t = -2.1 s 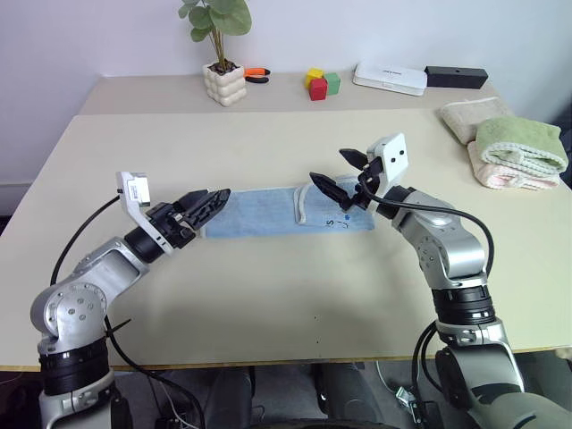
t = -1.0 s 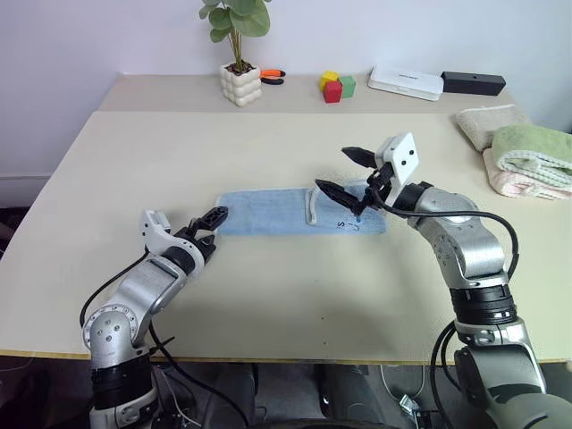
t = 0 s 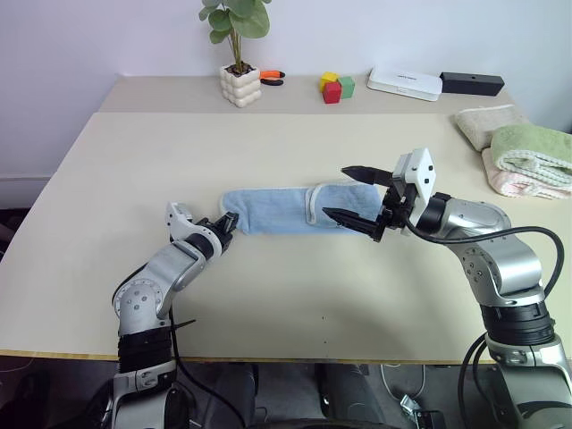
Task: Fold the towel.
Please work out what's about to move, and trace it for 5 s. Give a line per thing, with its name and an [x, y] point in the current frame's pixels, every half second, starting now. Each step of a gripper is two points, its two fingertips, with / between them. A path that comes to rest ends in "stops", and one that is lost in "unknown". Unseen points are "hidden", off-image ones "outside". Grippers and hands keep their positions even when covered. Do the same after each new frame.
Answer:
light blue towel: [303, 209] [307, 205] [312, 200] [321, 196] [342, 196] [340, 198] [326, 204] [326, 204] [323, 204] stops
left gripper: [238, 214]/[235, 221] [261, 203]/[258, 208] [289, 190]/[287, 194] [326, 184]/[324, 186] [385, 202]/[381, 201] [379, 206]/[375, 205] [348, 220]/[341, 213] [359, 227]/[335, 204] [357, 207]/[335, 193] [322, 159]/[308, 162] [293, 137]/[284, 142]
right gripper: [323, 209]/[341, 170] [337, 210]/[357, 171] [355, 210]/[376, 172] [374, 210]/[397, 172] [391, 205]/[418, 168] [392, 204]/[419, 167] [392, 199]/[420, 163] [392, 200]/[419, 163] [393, 189]/[422, 157] [394, 156]/[428, 135] [384, 146]/[412, 134]

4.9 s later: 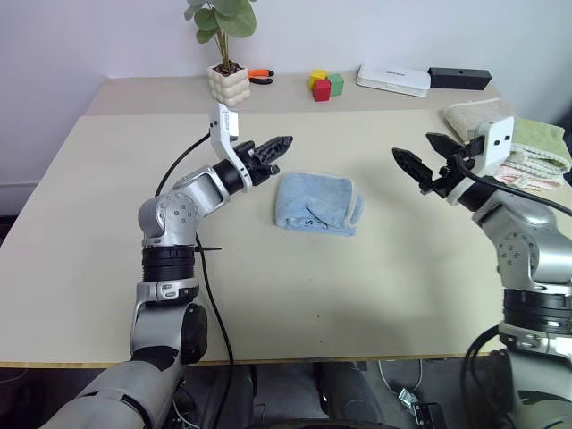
light blue towel: [318, 204] [322, 204] [318, 204] [317, 205] [316, 205] [315, 205] [314, 205] [310, 204] [313, 200] [330, 191] [362, 184]
left gripper: [292, 138]/[282, 143] [295, 133]/[291, 137] [302, 164]/[298, 167] [303, 197]/[300, 198] [292, 202]/[279, 199] [290, 195]/[266, 187] [277, 191]/[255, 175] [267, 199]/[247, 176] [267, 200]/[247, 177] [273, 200]/[254, 176] [282, 200]/[264, 175]
right gripper: [392, 148]/[426, 134] [351, 136]/[356, 135] [341, 167]/[345, 167] [337, 196]/[341, 196] [338, 198]/[349, 197] [330, 195]/[348, 199] [327, 193]/[338, 203] [325, 200]/[332, 207] [331, 196]/[335, 201] [349, 186]/[352, 191] [381, 180]/[384, 185]

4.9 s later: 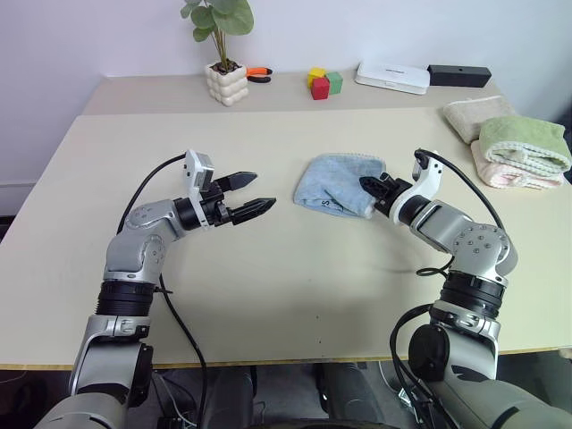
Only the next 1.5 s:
light blue towel: [341, 185] [449, 181] [442, 188] [444, 193]
left gripper: [276, 199]/[257, 175] [304, 203]/[290, 175] stops
right gripper: [359, 180]/[363, 185] [468, 181]/[467, 187] [459, 194]/[459, 198] [463, 181]/[460, 203]

